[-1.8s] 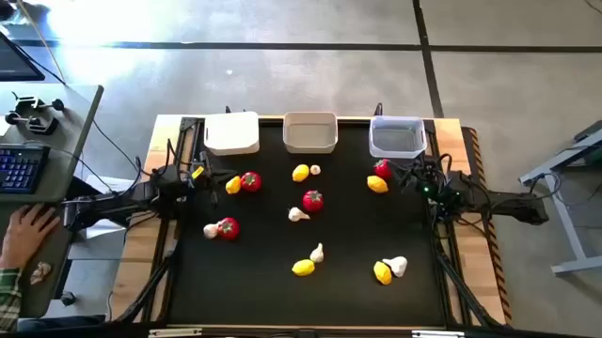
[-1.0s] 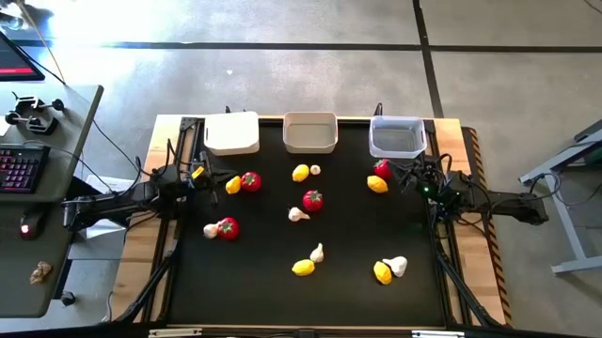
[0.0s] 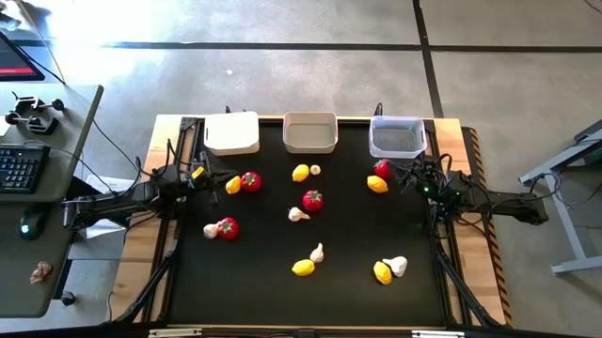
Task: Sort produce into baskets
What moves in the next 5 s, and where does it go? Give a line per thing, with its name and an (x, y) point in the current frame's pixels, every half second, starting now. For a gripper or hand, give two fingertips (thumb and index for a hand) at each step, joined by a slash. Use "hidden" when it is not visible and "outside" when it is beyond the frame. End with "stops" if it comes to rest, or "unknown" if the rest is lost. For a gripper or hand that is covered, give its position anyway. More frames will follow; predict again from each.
right gripper: (388, 162)/(387, 165) (388, 162)/(387, 165) (388, 162)/(387, 165) (387, 162)/(386, 165) (388, 164)/(388, 167) (382, 166)/(381, 169) (359, 174)/(357, 184) (337, 182)/(334, 200) (314, 176)/(311, 196) (311, 179)/(310, 199) (312, 186)/(311, 205)

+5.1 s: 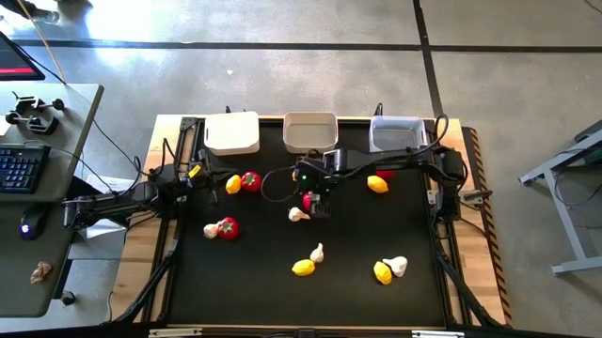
red tomato: (313, 201) (313, 201) (313, 202) (311, 199) (310, 188) (316, 149) (322, 120) (323, 126) (324, 126) (320, 123) (316, 120)
right gripper: (312, 187)/(311, 207) (313, 191)/(312, 210) (313, 193)/(312, 211) (311, 190)/(310, 208) (311, 179)/(309, 198) (319, 141)/(314, 159) (326, 112)/(318, 129) (327, 118)/(320, 134) (327, 118)/(320, 135) (323, 115)/(317, 132) (320, 113)/(313, 130)
human hand: outside outside outside outside outside outside (350, 318)/(354, 301) (348, 315)/(353, 297) (347, 316)/(352, 297) (346, 325)/(349, 305) (345, 334)/(345, 313)

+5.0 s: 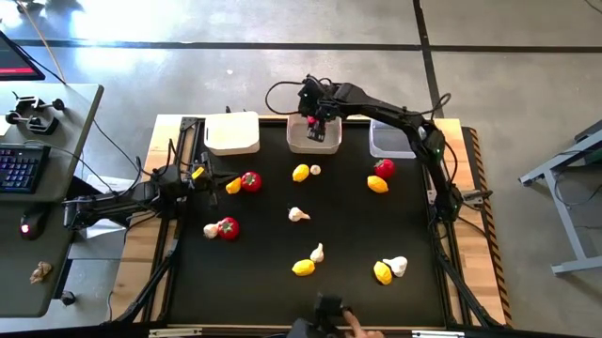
red tomato: (316, 120) (314, 122) (323, 121) (326, 124) (318, 132) (313, 130) (312, 134) stops
right gripper: (320, 113)/(313, 130) (317, 113)/(311, 130) (327, 113)/(319, 129) (331, 115)/(322, 132) (327, 114)/(312, 136) (324, 119)/(313, 141) (340, 142)/(331, 160) (348, 159)/(342, 177) (359, 171)/(353, 189) (372, 173)/(364, 192) (380, 175)/(371, 192)
human hand: (345, 334)/(345, 313) (346, 335)/(345, 315) (355, 326)/(358, 306) (356, 322)/(360, 303) (361, 330)/(362, 309) outside outside outside outside outside outside

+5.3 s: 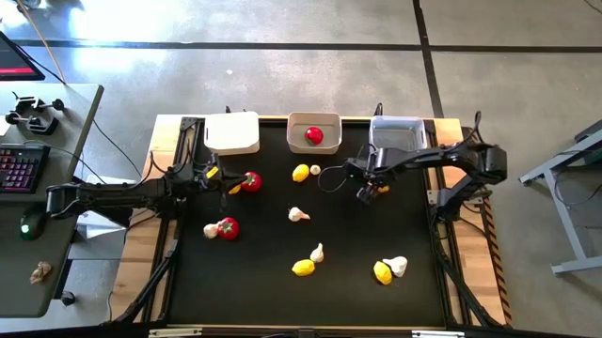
yellow lemon: (380, 185) (379, 191) (373, 165) (388, 133) hidden hidden hidden hidden hidden hidden hidden
right gripper: (385, 176)/(374, 192) (383, 182)/(375, 196) (376, 158)/(369, 172) (391, 126)/(384, 140) (390, 126)/(383, 140) (387, 126)/(381, 140) (387, 125)/(379, 140) (386, 124)/(378, 140) (385, 123)/(377, 141) stops

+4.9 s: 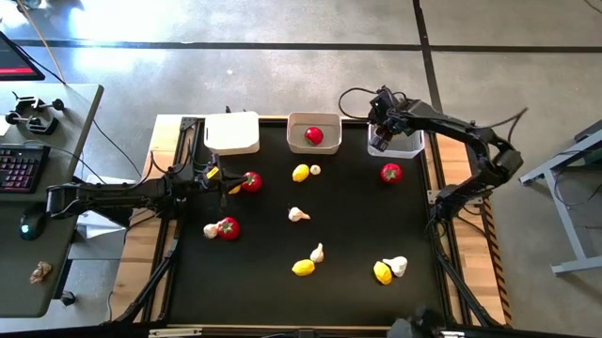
left gripper: (249, 177)/(249, 179) (249, 177)/(249, 179) (249, 177)/(249, 179) (249, 177)/(249, 179) (249, 177)/(249, 179) (249, 179)/(249, 182) (254, 179)/(254, 182) (261, 178)/(261, 181) (266, 183)/(265, 187) (272, 197)/(270, 206) (288, 203)/(282, 224)
right gripper: (388, 119)/(377, 139) (363, 123)/(353, 142) (349, 134)/(341, 149) (337, 148)/(333, 157) (326, 161)/(324, 165) (321, 163)/(321, 165) (322, 163)/(322, 166) stops

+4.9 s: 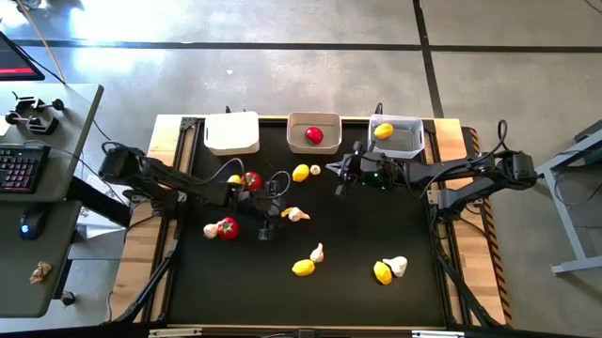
white garlic bulb: (298, 215) (298, 215) (297, 211) (289, 192) (256, 151) hidden hidden hidden (247, 137) stops
left gripper: (286, 203)/(279, 224) (297, 205)/(291, 224) (298, 205)/(294, 219) (290, 186)/(286, 199) (256, 145)/(259, 157) (245, 133)/(250, 144) (243, 131)/(250, 144) (241, 129)/(252, 147) (243, 127)/(255, 146) (250, 138)/(260, 157) (263, 160)/(268, 177)

